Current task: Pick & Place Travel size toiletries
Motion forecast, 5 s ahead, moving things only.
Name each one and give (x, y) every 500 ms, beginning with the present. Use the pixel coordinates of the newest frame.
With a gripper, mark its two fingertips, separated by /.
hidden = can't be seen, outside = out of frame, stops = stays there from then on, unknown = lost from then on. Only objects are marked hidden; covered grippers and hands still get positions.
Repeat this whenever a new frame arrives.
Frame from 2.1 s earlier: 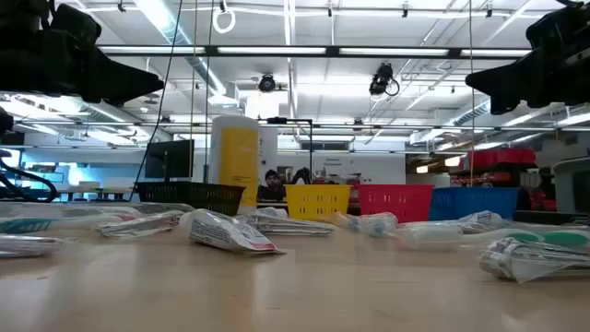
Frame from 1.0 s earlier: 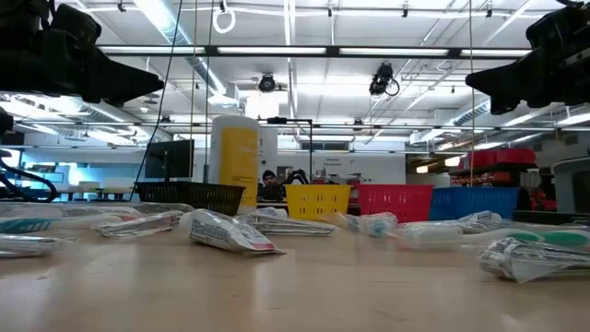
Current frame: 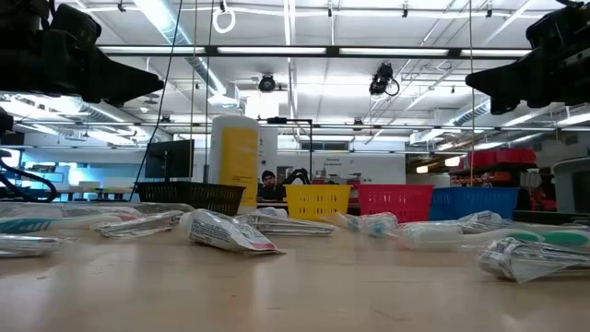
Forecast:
robot's left gripper: (163, 86)/(158, 81) (163, 86)/(158, 81) (163, 86)/(158, 81) (163, 86)/(158, 81) (163, 86)/(158, 81) (164, 77)/(158, 71) (162, 55)/(156, 43) (163, 56)/(155, 43) (176, 52)/(166, 37) (132, 81)/(114, 59) outside
robot's right gripper: (468, 80)/(468, 80) (468, 80)/(468, 80) (468, 80)/(468, 80) (468, 80)/(468, 80) (468, 80)/(468, 80) (468, 80)/(468, 80) (468, 80)/(468, 80) (468, 80)/(468, 80) (468, 80)/(468, 80) (455, 92)/(455, 92) (455, 101)/(455, 101)

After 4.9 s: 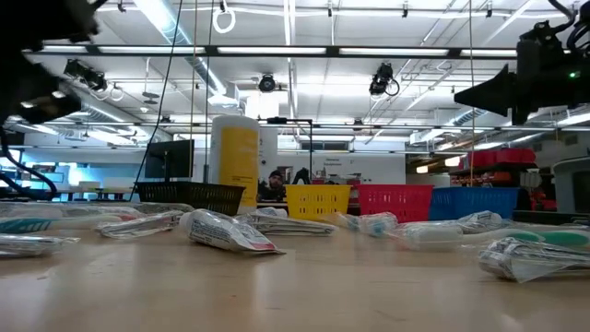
wrapped teal razor: (7, 225) (7, 225) (7, 225) (7, 225) hidden (187, 107) (192, 147) hidden hidden hidden hidden
robot's left gripper: outside outside outside outside (43, 109)/(36, 108) (187, 100)/(189, 100) (206, 148)/(208, 148) (207, 191)/(210, 192) (204, 196)/(210, 199) (190, 150)/(197, 149) (137, 161)/(142, 160)
robot's right gripper: (455, 98)/(455, 98) (452, 112)/(452, 112) (450, 124)/(450, 124) (450, 128)/(450, 128) (448, 97)/(448, 97) (449, 84)/(449, 84) (443, 107)/(444, 110) (441, 118)/(441, 122) (441, 120)/(441, 124) (442, 123)/(441, 127) (442, 129)/(442, 133)

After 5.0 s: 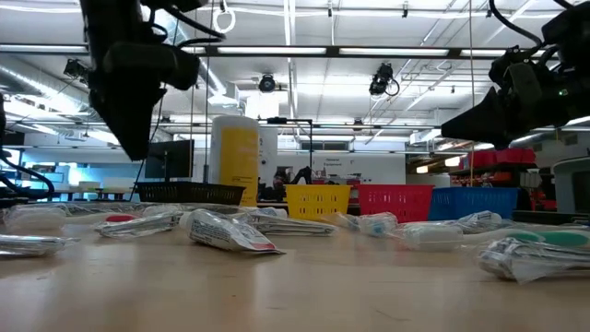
wrapped red and white toothbrush: (76, 219) (76, 219) (76, 219) (76, 219) (76, 219) (79, 217) (128, 187) (233, 121) (296, 103) (313, 141) (319, 175)
robot's left gripper: (137, 161)/(142, 160) (104, 192)/(104, 196) (125, 181)/(130, 174) (117, 202)/(120, 199) (116, 212)/(120, 209) (109, 230)/(112, 230) (140, 202)/(142, 202) (265, 107)/(269, 105) (294, 97)/(298, 95) (318, 145)/(321, 144) (314, 168)/(319, 168)

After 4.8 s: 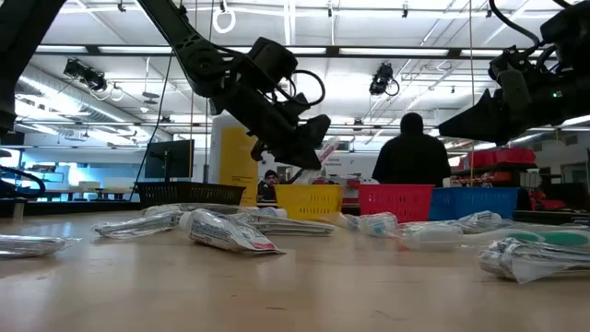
wrapped red and white toothbrush: (316, 163) (324, 193) stops
small white toothpaste tube: (464, 223) (464, 223) (464, 223) (464, 223) (464, 223) (464, 223) (464, 223) (464, 223) (462, 220) (458, 213) (453, 206)
robot's left gripper: (316, 167)/(319, 166) (311, 172)/(320, 171) (301, 146)/(311, 142) (276, 131)/(284, 124) (196, 117)/(200, 108) (174, 94)/(181, 87) (177, 94)/(183, 86) stops
robot's right gripper: (438, 128)/(439, 132) (438, 128)/(439, 132) (439, 130)/(440, 133) (437, 128)/(436, 133) (427, 105)/(422, 114) (477, 171)/(463, 180) (467, 196)/(452, 200) (486, 211)/(462, 213) (483, 213)/(460, 214) (497, 234)/(471, 230) (482, 231)/(471, 230)

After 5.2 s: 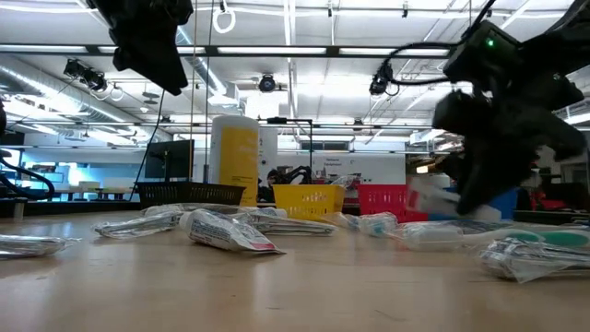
wrapped silver nail clipper: (289, 225) (289, 225) (289, 225) (289, 225) (289, 225) (289, 225) (289, 225) (289, 225) (305, 199) (333, 156) (399, 127)
robot's left gripper: (180, 93)/(186, 86) (183, 91)/(190, 86) (185, 90)/(192, 84) (186, 90)/(192, 84) (186, 89)/(192, 84) (187, 89)/(192, 84) (193, 85)/(199, 79) stops
robot's right gripper: (455, 211)/(446, 212) (375, 140)/(379, 141) (383, 175)/(388, 176) (385, 191)/(392, 192) (340, 129)/(344, 136) (339, 110)/(336, 124) (301, 178)/(300, 186) (308, 229)/(308, 230) (307, 230)/(307, 230) (305, 170)/(305, 172) (409, 127)/(411, 127)

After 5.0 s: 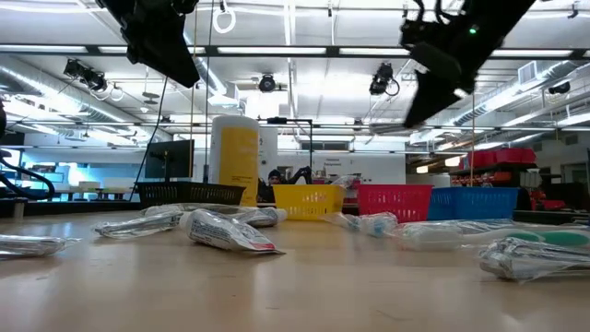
wrapped silver nail clipper: (399, 127) (467, 176) hidden hidden hidden hidden hidden hidden hidden hidden hidden
wrapped dark razor: hidden hidden hidden hidden hidden hidden hidden (350, 77) (327, 80) (322, 85) (320, 98)
robot's left gripper: (193, 85)/(198, 80) (193, 85)/(198, 80) (193, 85)/(198, 80) (193, 85)/(198, 80) (193, 85)/(199, 79) (193, 85)/(199, 79) (193, 85)/(199, 79) (214, 71)/(221, 63) (257, 93)/(262, 90) (237, 54)/(240, 51) (222, 72)/(223, 60)
robot's right gripper: (409, 127)/(411, 127) (475, 176)/(478, 174) (461, 185)/(468, 179) (495, 157)/(484, 165) outside/(584, 187) outside/(581, 233) outside/(584, 236) (384, 105)/(383, 105) (324, 90)/(324, 90) (329, 99)/(330, 99) (332, 122)/(332, 122)

